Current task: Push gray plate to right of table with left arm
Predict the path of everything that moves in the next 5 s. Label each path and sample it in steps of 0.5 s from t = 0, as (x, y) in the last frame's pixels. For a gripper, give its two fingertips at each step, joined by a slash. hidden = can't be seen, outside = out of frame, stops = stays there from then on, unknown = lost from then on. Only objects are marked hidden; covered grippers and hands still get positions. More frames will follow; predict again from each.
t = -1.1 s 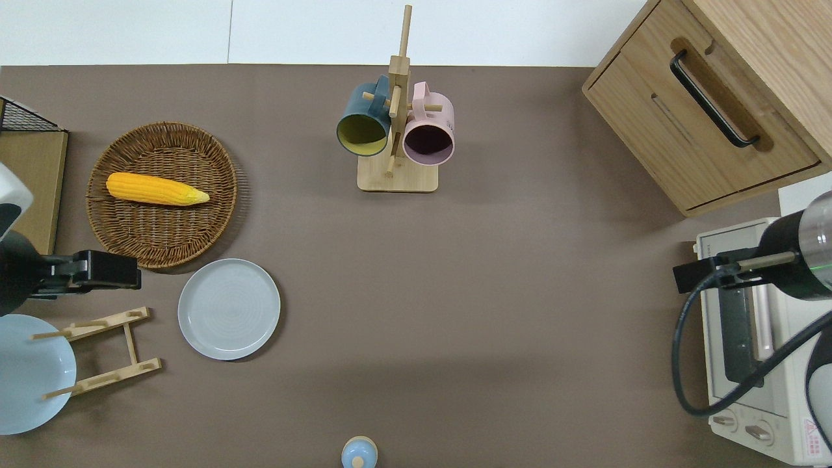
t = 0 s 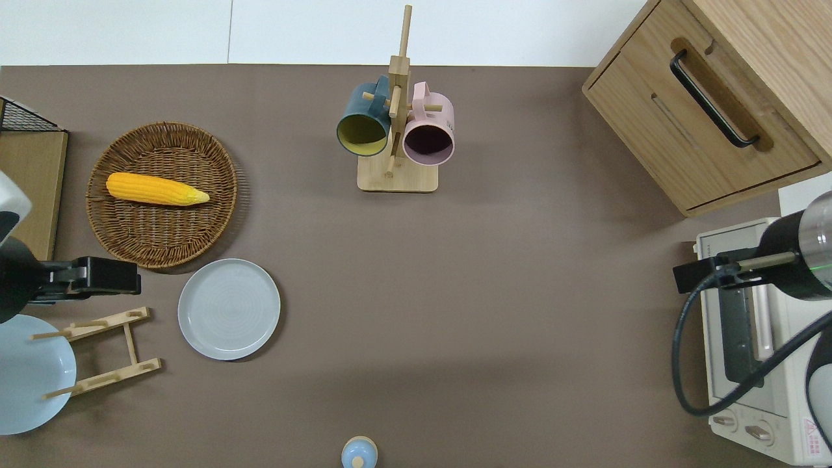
gray plate: (229, 309) (229, 309) (229, 309) (229, 309) (229, 309) (230, 306) (239, 298) (257, 298) (304, 306) (353, 315) (406, 320)
left gripper: (140, 273)/(140, 286) (152, 273)/(153, 286) (164, 274)/(165, 285) (178, 275)/(179, 285) (201, 283)/(201, 294) (197, 287)/(197, 299) (201, 287)/(201, 298) (222, 287)/(222, 298) (274, 295)/(274, 305) (328, 304)/(328, 314) (383, 313)/(384, 323)

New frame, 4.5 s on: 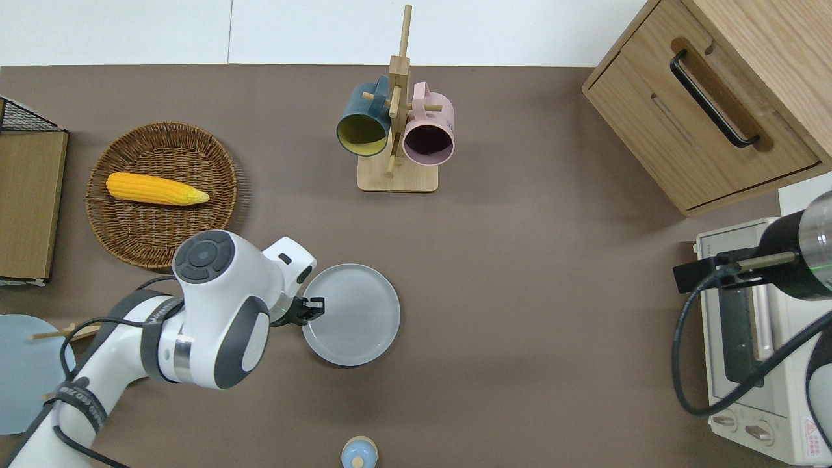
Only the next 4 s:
gray plate: (350, 315) (403, 319) (456, 324) (506, 329) (509, 328) stops
left gripper: (324, 303)/(324, 313) (379, 312)/(380, 323) (434, 322)/(437, 332) (487, 330)/(490, 341) (491, 330)/(495, 340) (496, 329)/(499, 340) (446, 310)/(447, 321) (335, 279)/(334, 292) (270, 279)/(269, 293)

